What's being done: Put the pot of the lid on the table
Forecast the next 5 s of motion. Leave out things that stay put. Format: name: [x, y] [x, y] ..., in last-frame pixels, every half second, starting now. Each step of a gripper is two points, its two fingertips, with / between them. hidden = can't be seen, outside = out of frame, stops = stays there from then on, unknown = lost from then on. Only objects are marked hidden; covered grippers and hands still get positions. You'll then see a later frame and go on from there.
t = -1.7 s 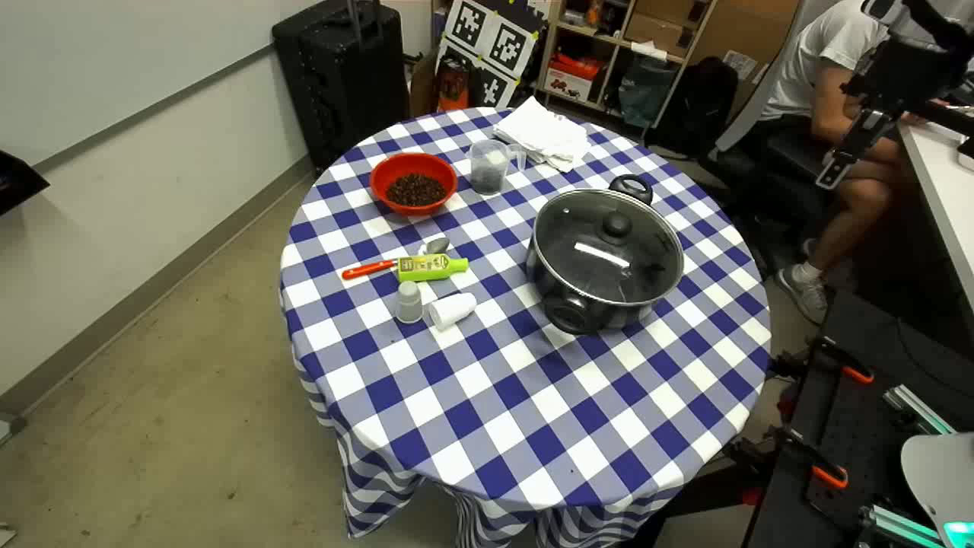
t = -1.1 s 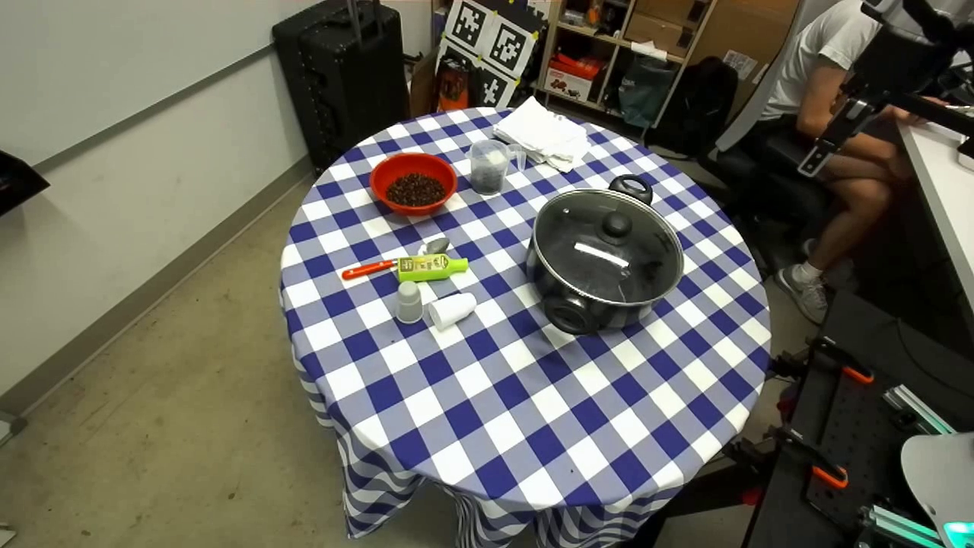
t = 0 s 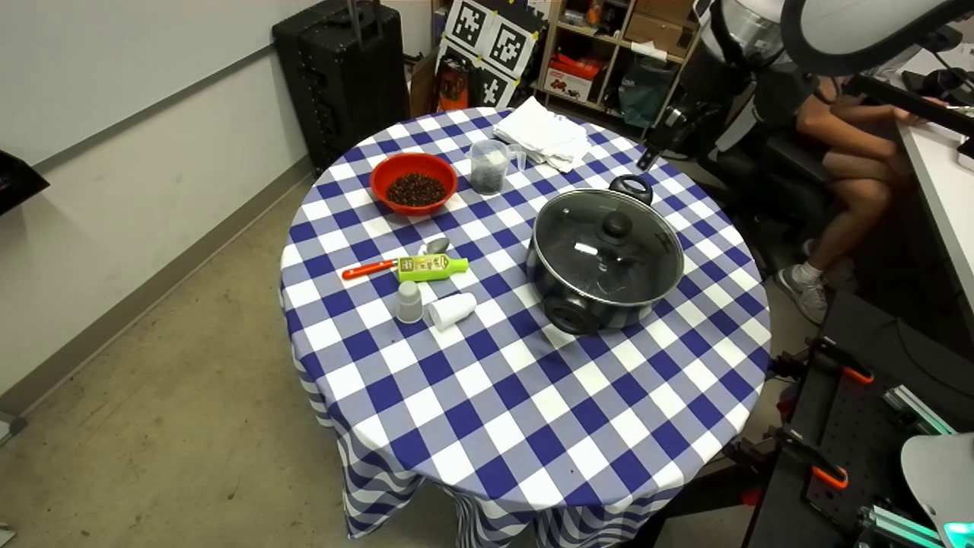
glass pot lid with black knob: [609, 245] [609, 245] [609, 245] [609, 245] [609, 245] [609, 245] [608, 245] [607, 246] [607, 238] [614, 206] [658, 176]
gripper: [667, 146]/[641, 167] [636, 179]/[616, 205] [637, 198]/[621, 228] [640, 211]/[627, 245] [631, 205]/[620, 242] [627, 207]/[618, 245] [625, 216]/[618, 247] [623, 220]/[619, 239] [622, 217]/[618, 237] [625, 181]/[624, 200] [660, 144]/[655, 159]

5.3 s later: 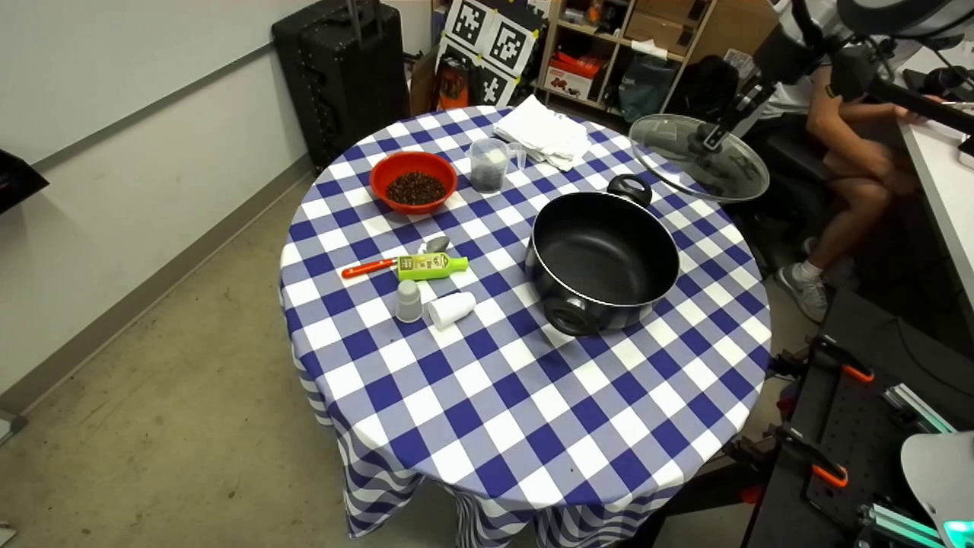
glass pot lid with black knob: [700, 157] [747, 170] [737, 225] [738, 255] [730, 261] [724, 268] [719, 266] [713, 265] stops
gripper: [716, 137]/[707, 147] [772, 151]/[758, 155] [755, 210]/[739, 214] [756, 238]/[738, 242] [747, 246]/[727, 249] [741, 255]/[721, 258] [730, 254]/[710, 256] [725, 253]/[705, 255] [725, 253]/[705, 255] [728, 253]/[704, 255] [748, 244]/[708, 245]

